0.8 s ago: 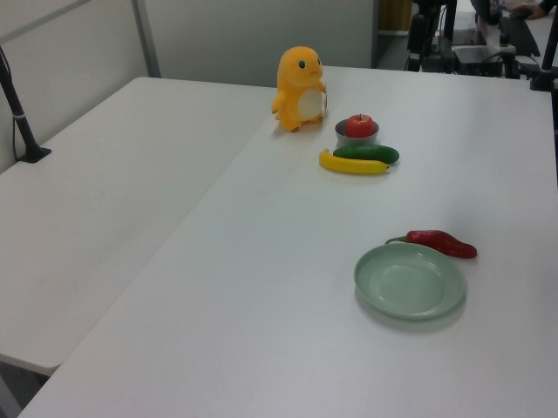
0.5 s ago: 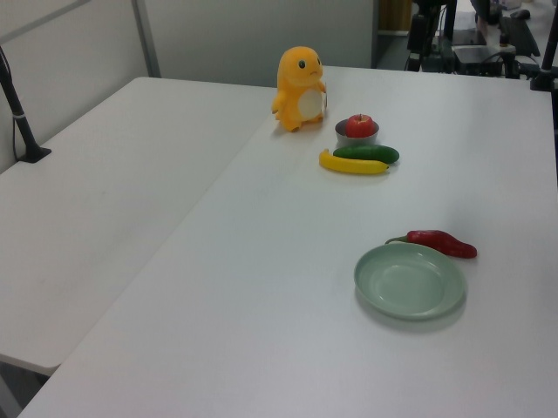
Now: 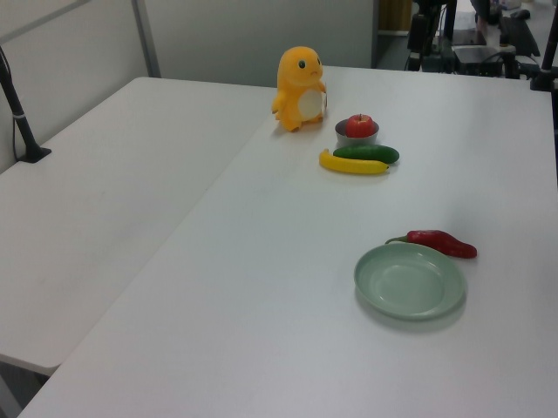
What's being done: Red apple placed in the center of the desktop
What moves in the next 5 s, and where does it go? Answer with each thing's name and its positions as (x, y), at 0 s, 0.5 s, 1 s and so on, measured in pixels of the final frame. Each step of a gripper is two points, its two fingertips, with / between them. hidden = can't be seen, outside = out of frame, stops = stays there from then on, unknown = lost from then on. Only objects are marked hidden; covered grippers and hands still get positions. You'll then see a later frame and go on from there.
red apple: (359, 129) (359, 129) (359, 129) (359, 129) (359, 129) (359, 129) (360, 129) (360, 126) (362, 108) (391, 83) (419, 106)
gripper: (425, 57)/(415, 72) (426, 56)/(416, 71) (423, 56)/(413, 70) (395, 45)/(390, 61) (371, 67)/(367, 86) (359, 99)/(355, 119) (359, 109)/(357, 130) (358, 118)/(357, 135) (358, 100)/(356, 116) (385, 70)/(384, 83) (419, 92)/(422, 104)

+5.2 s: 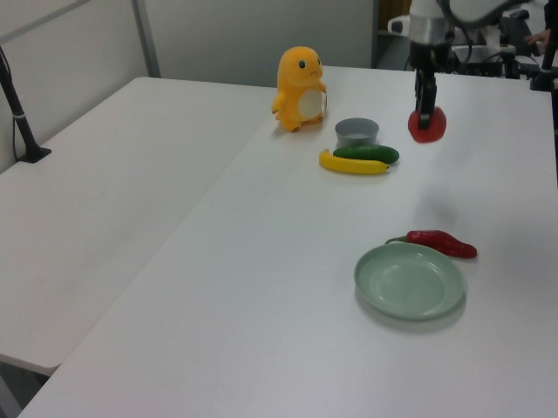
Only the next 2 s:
red apple: (427, 125) (415, 162) (407, 175) stops
gripper: (421, 115)/(424, 127) (411, 151)/(414, 166) (400, 166)/(402, 182) (398, 152)/(398, 174) (404, 88)/(395, 105)

